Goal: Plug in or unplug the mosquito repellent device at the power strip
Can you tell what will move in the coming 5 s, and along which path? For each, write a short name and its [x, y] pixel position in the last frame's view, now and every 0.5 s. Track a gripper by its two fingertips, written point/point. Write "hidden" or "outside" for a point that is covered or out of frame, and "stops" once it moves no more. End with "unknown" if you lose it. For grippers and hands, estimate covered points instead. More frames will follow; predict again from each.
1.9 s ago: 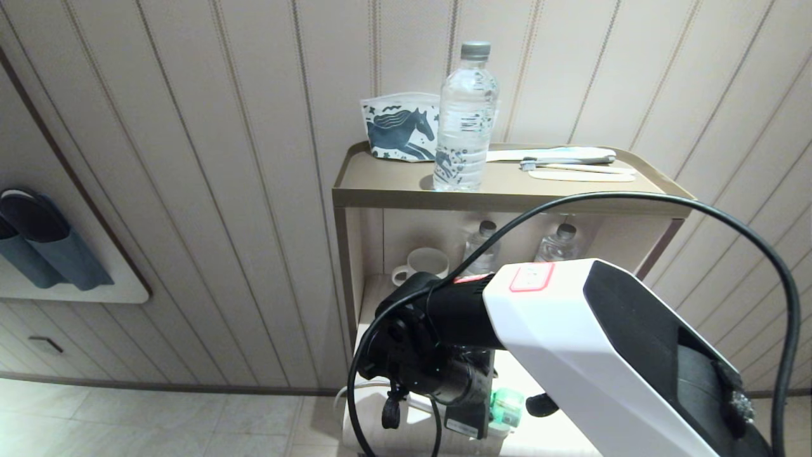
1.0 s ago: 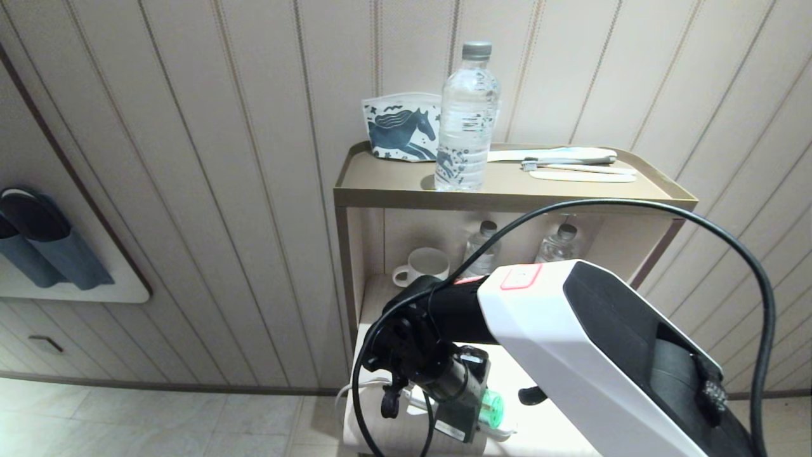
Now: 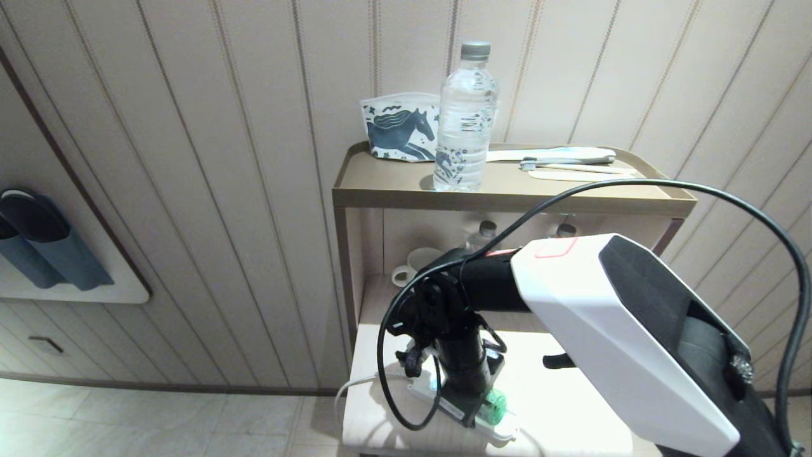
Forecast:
green mosquito repellent device: [481, 400] [483, 400] [487, 395] [489, 393] [490, 394] [488, 394] [485, 393] [483, 391] [482, 385] stops
white power strip: [454, 406] [460, 403] [464, 397] [466, 394] [468, 392] [469, 390] [469, 388] [468, 385] [466, 377] stops
robot's right gripper: [470, 434]/[484, 409] [467, 432]/[484, 410] [466, 419]/[485, 403] [472, 418]/[493, 405] [475, 423]/[497, 411] [474, 421]/[498, 412] [473, 420]/[497, 416] [464, 412]/[489, 411] [466, 414]/[491, 412] [465, 408]/[490, 405] [459, 407]/[498, 399]

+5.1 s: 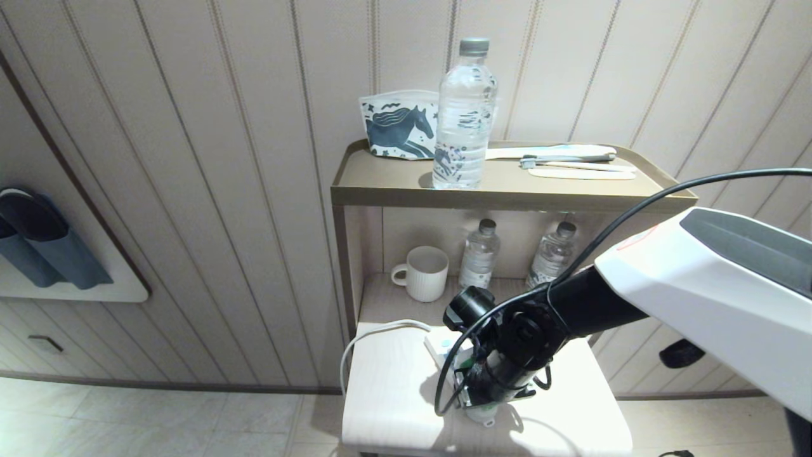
robot's right gripper: [456, 408]/[499, 399] [452, 384]/[504, 371] [473, 358]/[520, 345] [535, 353]/[537, 352] [723, 378]/[727, 378] outside outside outside stops

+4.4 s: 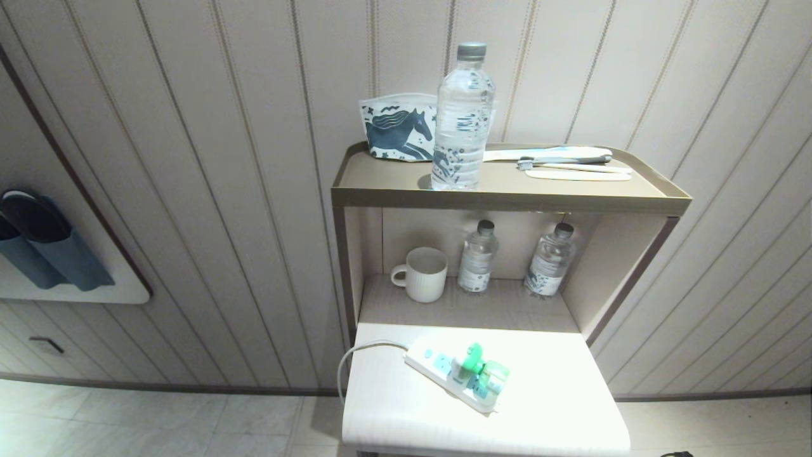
robot's right gripper: outside outside outside outside outside [703, 297]/[704, 295] outside [675, 272]/[677, 271] [559, 333]/[578, 303] [469, 378]/[495, 330] [458, 395]/[485, 342]

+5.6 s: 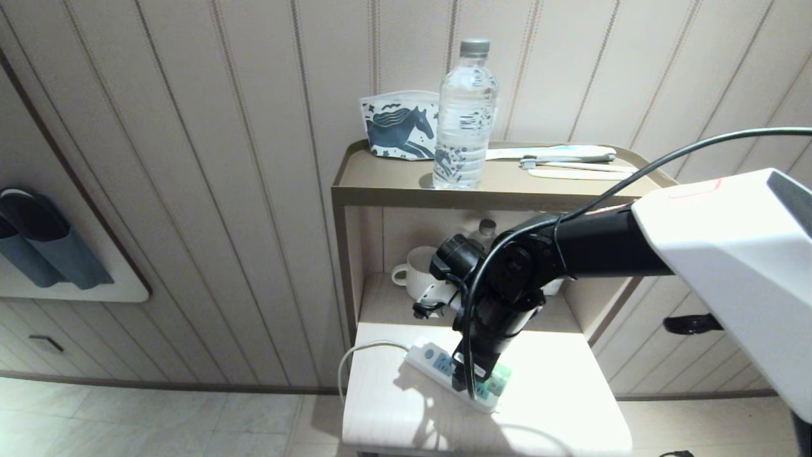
green mosquito repellent device: [483, 371] [483, 371] [483, 371] [483, 371] [483, 371] [482, 371] [474, 369] [464, 370] [454, 376] [454, 376] [464, 376]
white power strip: [454, 373] [454, 373] [454, 373] [454, 373] [454, 374] [452, 374] [441, 372] [428, 372] [418, 378] [421, 377] [433, 380]
robot's left gripper: outside outside outside outside outside outside [100, 341]/[101, 341] [290, 341]/[291, 340] [349, 349]/[350, 349] [381, 347]/[382, 347] [393, 353]/[394, 353]
robot's right gripper: [455, 389]/[482, 339] [448, 388]/[475, 340] [451, 392]/[478, 344] [458, 383]/[472, 358] [459, 386]/[473, 360] [455, 385]/[470, 359] [445, 380]/[460, 354] [432, 378]/[448, 352] [422, 387]/[438, 360] [423, 385]/[439, 359] [438, 383]/[454, 357]

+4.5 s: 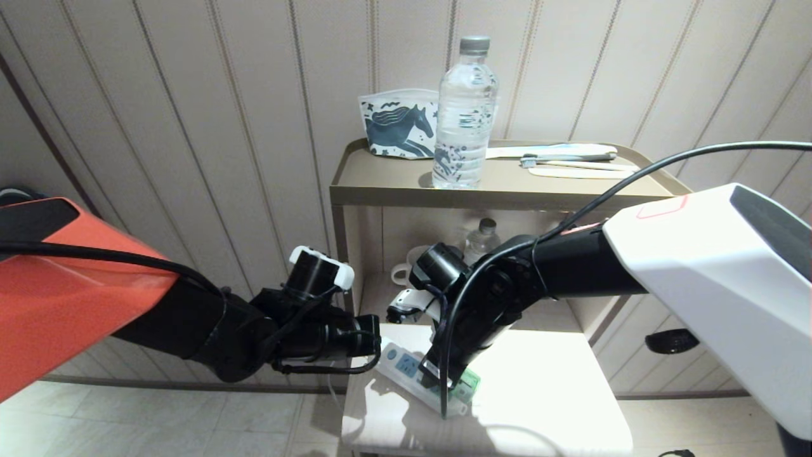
green mosquito repellent device: [454, 376] [465, 376] [474, 379] [478, 385] [479, 385] [477, 384] [476, 383] [476, 387] [476, 385] [475, 380] [471, 368]
white power strip: [421, 377] [434, 380] [444, 384] [449, 388] [450, 389] [449, 388] [447, 387] [447, 390] [447, 388] [446, 383] [443, 374]
robot's left gripper: [382, 347]/[383, 347] [393, 355]/[395, 355] [410, 360]/[411, 360] [413, 363]/[415, 364] [426, 381]/[427, 382] [429, 393]/[431, 393] [432, 375]/[433, 375] [431, 381]/[432, 381] [431, 387]/[433, 387] [431, 392]/[432, 392] [433, 395]/[435, 395]
robot's right gripper: [423, 385]/[439, 359] [439, 383]/[455, 357] [443, 386]/[459, 361] [445, 391]/[461, 365] [445, 390]/[461, 365] [440, 388]/[456, 363] [437, 392]/[453, 367] [437, 394]/[453, 369] [434, 389]/[450, 365] [427, 382]/[444, 358] [424, 373]/[441, 350]

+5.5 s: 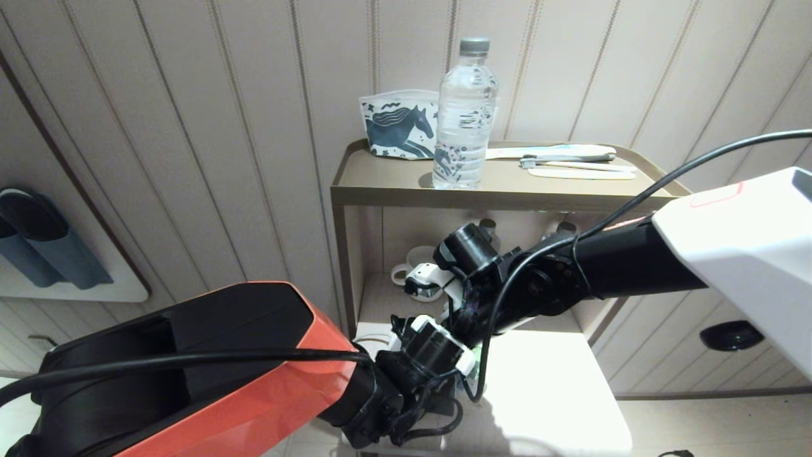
green mosquito repellent device: [464, 350] [470, 356] [478, 362] [493, 368] [530, 365] [568, 361] [590, 346] [597, 344] [593, 352] [593, 360] [594, 363]
robot's left gripper: [437, 398]/[438, 399] [434, 391]/[436, 391] [419, 356]/[421, 356] [408, 343]/[410, 343] [350, 344]/[351, 344] [175, 333]/[177, 332] outside outside outside outside outside
robot's right gripper: [415, 353]/[433, 331] [421, 359]/[440, 337] [438, 381]/[455, 358] [443, 372]/[461, 349] [482, 363]/[502, 340] [532, 338]/[563, 323] [565, 308]/[604, 308] [562, 319]/[600, 319] [560, 326]/[597, 326] [559, 337]/[596, 336] [552, 347]/[589, 345]

